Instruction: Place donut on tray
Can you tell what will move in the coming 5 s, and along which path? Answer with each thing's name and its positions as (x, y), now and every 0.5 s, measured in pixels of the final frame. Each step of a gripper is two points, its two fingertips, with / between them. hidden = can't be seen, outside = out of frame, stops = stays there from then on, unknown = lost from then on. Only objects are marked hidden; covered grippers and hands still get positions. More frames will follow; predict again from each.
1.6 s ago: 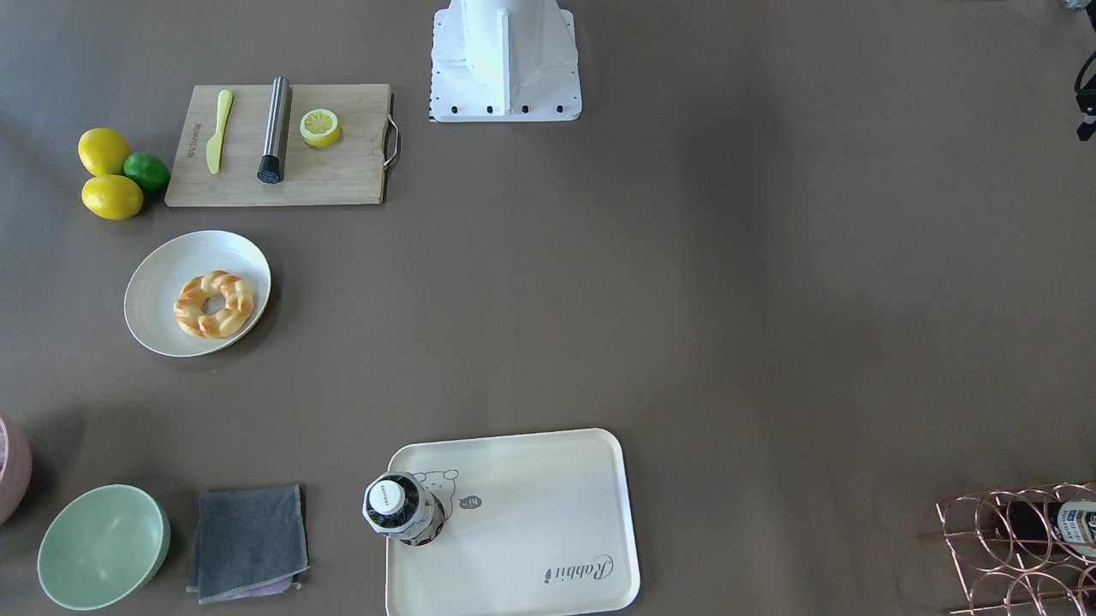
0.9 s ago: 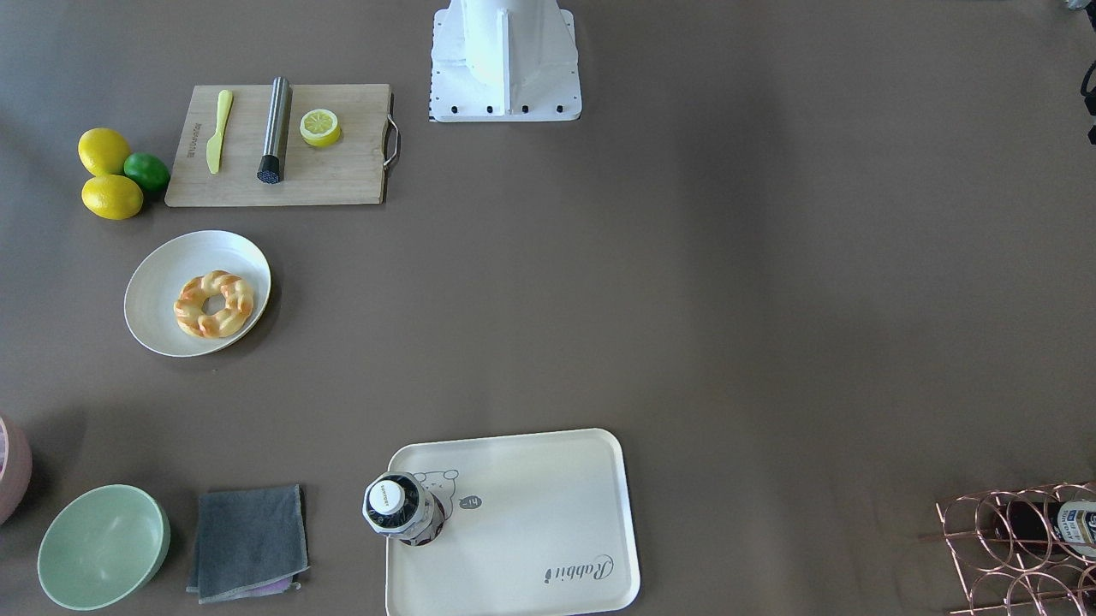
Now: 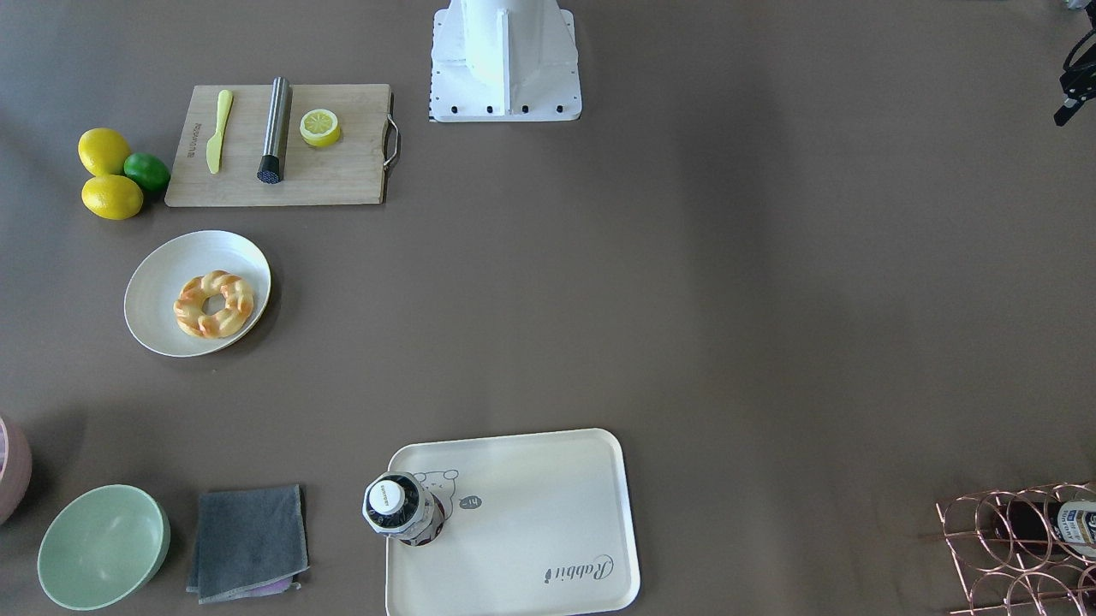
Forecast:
robot's left gripper: outside/(1062, 124) outside/(1058, 118) outside/(1058, 118) outside/(1072, 127) outside/(1082, 127) stops

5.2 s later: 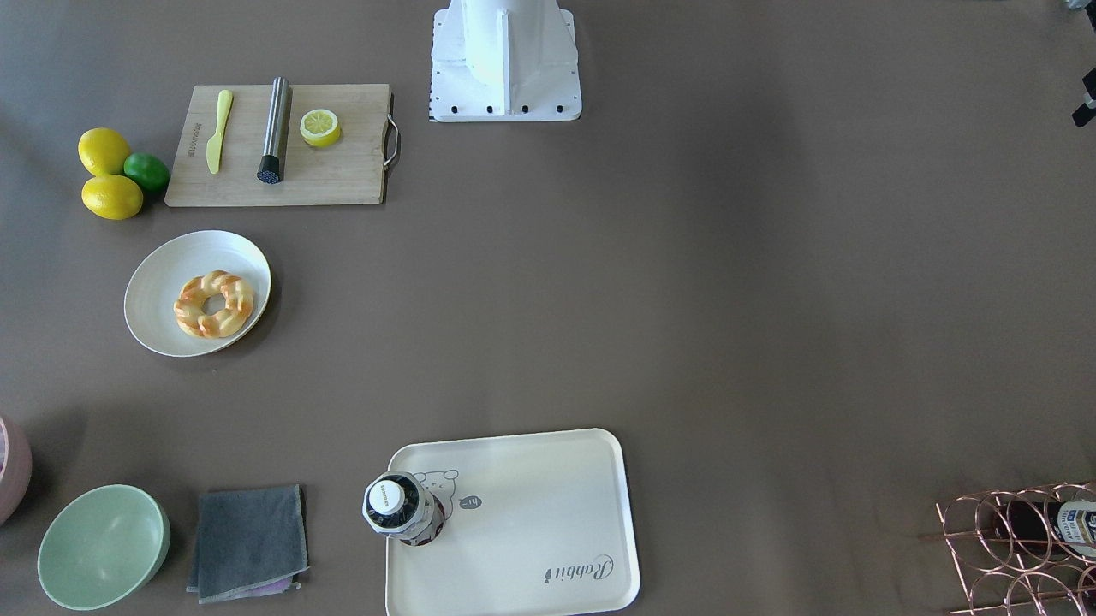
white plate: (197, 293) (197, 293) (197, 293) (197, 293) (197, 293) (197, 293) (217, 294) (239, 295) (297, 281) (396, 250) (477, 223)
braided golden donut: (214, 305) (214, 305) (214, 305) (214, 305) (214, 305) (214, 305) (234, 306) (256, 309) (313, 296) (411, 266) (492, 239)
robot's left gripper: outside/(1080, 123) outside/(1080, 122) outside/(1080, 122) outside/(1079, 122) outside/(1079, 122) outside/(1077, 124) outside/(1075, 125) outside/(1075, 125) (1073, 136)/(1010, 126) (853, 169)/(791, 157) (700, 178)/(639, 168)
robot's right gripper: outside outside outside (14, 252)/outside (115, 290)/(59, 295) (144, 301)/(93, 303) (136, 303)/(126, 303) (146, 298)/(143, 298) (223, 283)/(220, 283) (337, 251)/(335, 252) (409, 222)/(407, 222)

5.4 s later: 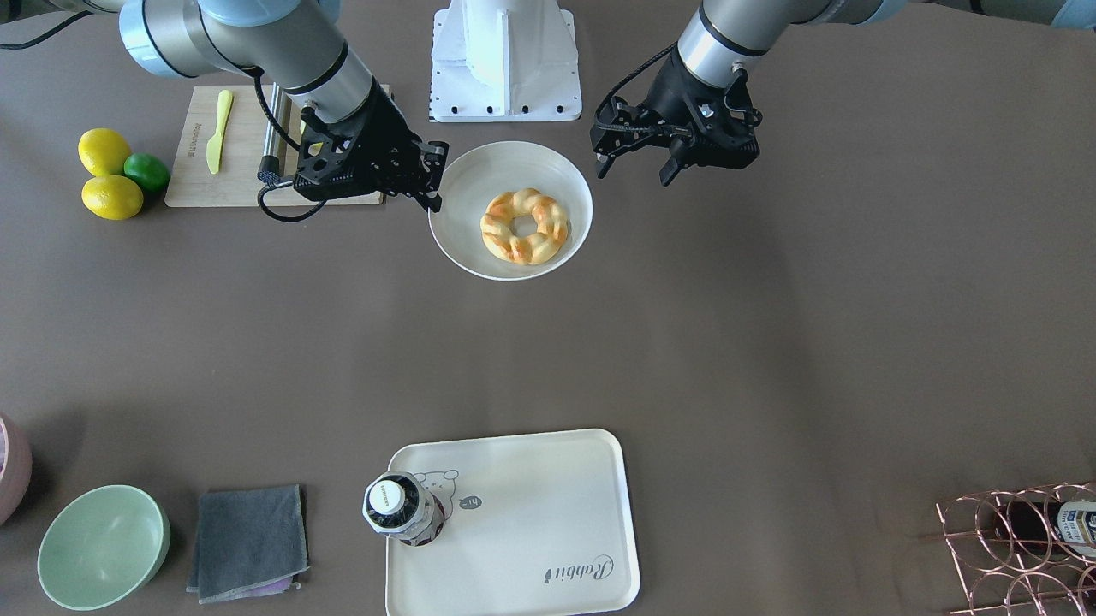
white plate: (510, 210) (522, 198) (533, 186) (537, 184) (549, 246) (562, 308) (563, 378) (558, 453) (553, 512) stops
braided golden donut: (524, 226) (536, 213) (547, 202) (550, 201) (561, 262) (571, 323) (573, 391) (570, 464) (566, 520) stops
robot's left gripper: (660, 183)/(602, 176) (644, 183)/(592, 178) (631, 183)/(592, 179) (612, 184)/(607, 183) (606, 203)/(603, 202) (630, 269)/(627, 269) (640, 368)/(638, 369) (619, 438)/(617, 440) (604, 459)/(603, 460) (601, 460)/(600, 461) (612, 449)/(590, 467)
robot's right gripper: (437, 209)/(434, 209) (446, 197)/(443, 198) (460, 183)/(457, 183) (462, 178)/(459, 178) (477, 167)/(454, 170) (451, 169)/(391, 173) (366, 184)/(303, 188) (249, 202)/(180, 210) (113, 198)/(39, 215) (50, 201)/outside (30, 202)/outside

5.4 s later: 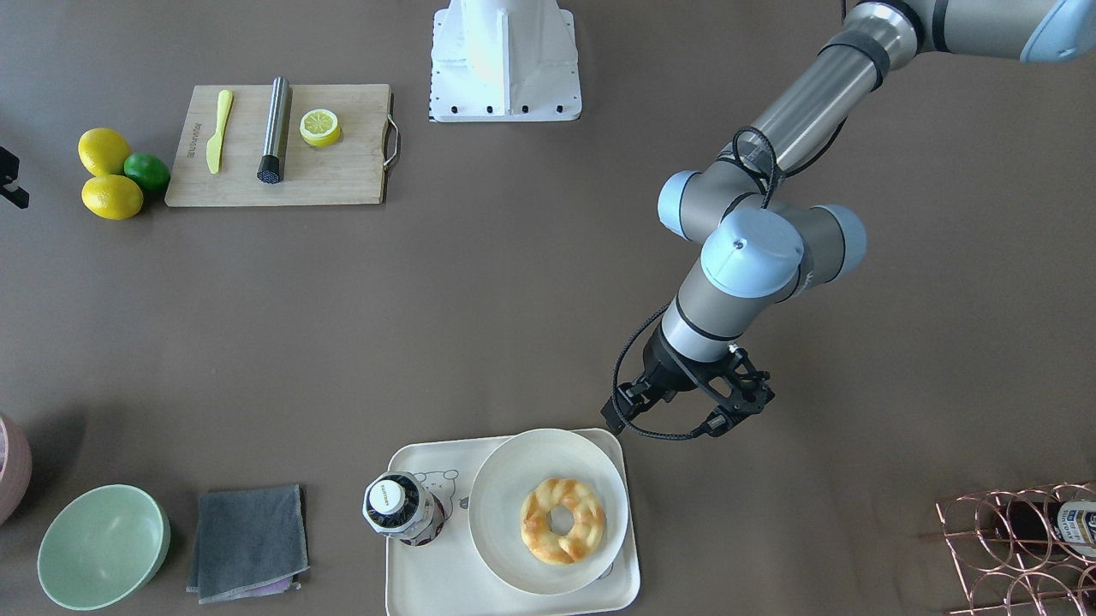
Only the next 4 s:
robot's left gripper: (663, 401)/(615, 428) (792, 313)/(730, 325) (978, 243)/(902, 237) outside/(1037, 184) outside/(1061, 169) outside/(1064, 173) outside/(1070, 175) outside/(1090, 171) outside/(1092, 171)
robot's right gripper: (25, 204)/outside (9, 203)/outside outside outside outside outside outside stops

